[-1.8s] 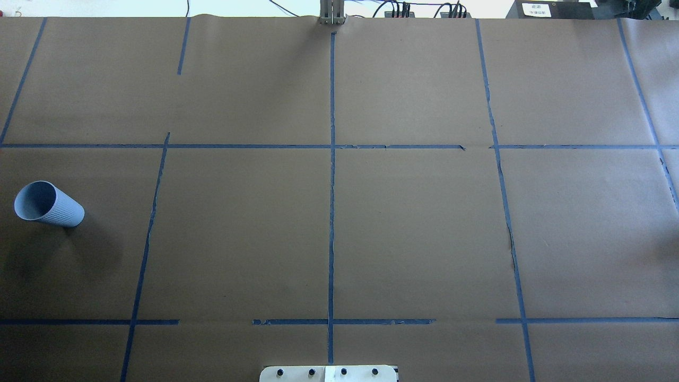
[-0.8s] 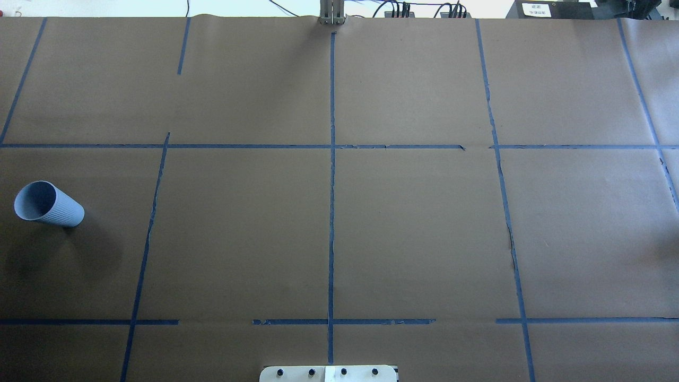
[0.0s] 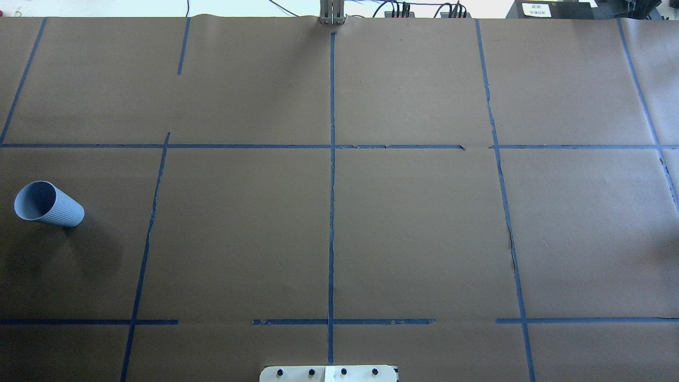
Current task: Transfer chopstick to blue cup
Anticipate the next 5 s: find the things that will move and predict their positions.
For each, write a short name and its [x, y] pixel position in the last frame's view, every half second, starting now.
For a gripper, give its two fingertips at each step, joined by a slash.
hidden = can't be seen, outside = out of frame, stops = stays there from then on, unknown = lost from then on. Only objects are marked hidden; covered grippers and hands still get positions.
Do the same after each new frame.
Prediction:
blue cup: [49, 205] [49, 205] [49, 205] [49, 205] [49, 205] [49, 205] [50, 203] [53, 193] [58, 176] [171, 172] [282, 184]
robot's left gripper: outside outside outside outside/[10, 186] outside/[27, 196] outside/[39, 199] [17, 201]/[34, 200] [27, 195]/[29, 195] [46, 166]/[48, 166] [177, 169]/[179, 168] [284, 196]/[286, 196]

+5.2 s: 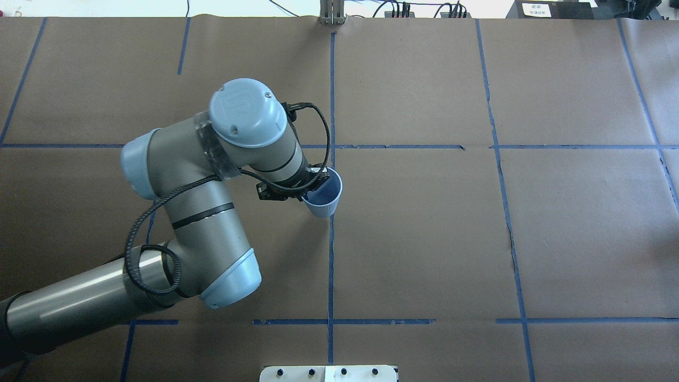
robot's left gripper: [307, 197]/[309, 196] [315, 199]/[317, 199] [310, 202]/[313, 201] [299, 205]/[322, 198] [279, 197]/[322, 182] [214, 182]/[262, 164] [180, 172]/[230, 153] [163, 171]/[213, 151] stops

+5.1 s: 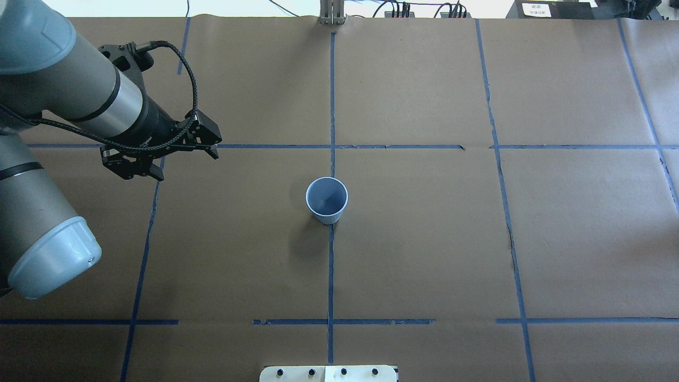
pink chopstick: hidden hidden hidden hidden [580, 78] [399, 119] [339, 139] [323, 151] [328, 164] [328, 171] [328, 172]
robot's left gripper: [164, 174]/[214, 155] [163, 174]/[213, 155] [162, 174]/[212, 154] [134, 167]/[185, 152] [61, 141]/[114, 138] outside/[24, 122] outside outside outside outside outside
robot's right gripper: outside outside outside outside [595, 17]/[599, 18] [404, 67]/[409, 68] [328, 101]/[333, 101] [322, 110]/[327, 111] [324, 128]/[334, 128] [311, 131]/[352, 130] [405, 117]/[456, 114]

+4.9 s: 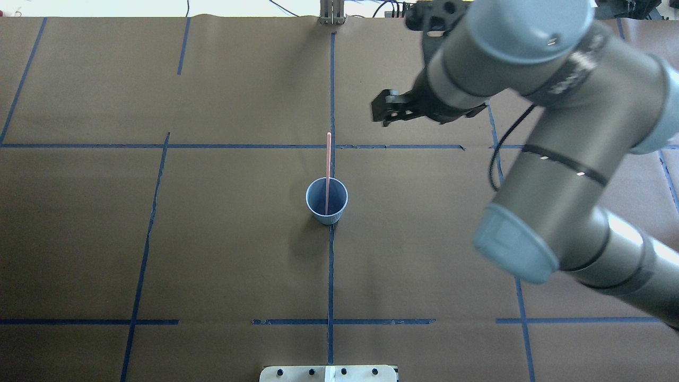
robot's right gripper: [386, 119]/[437, 117] [549, 112]/[595, 104] outside outside outside outside outside outside outside stops

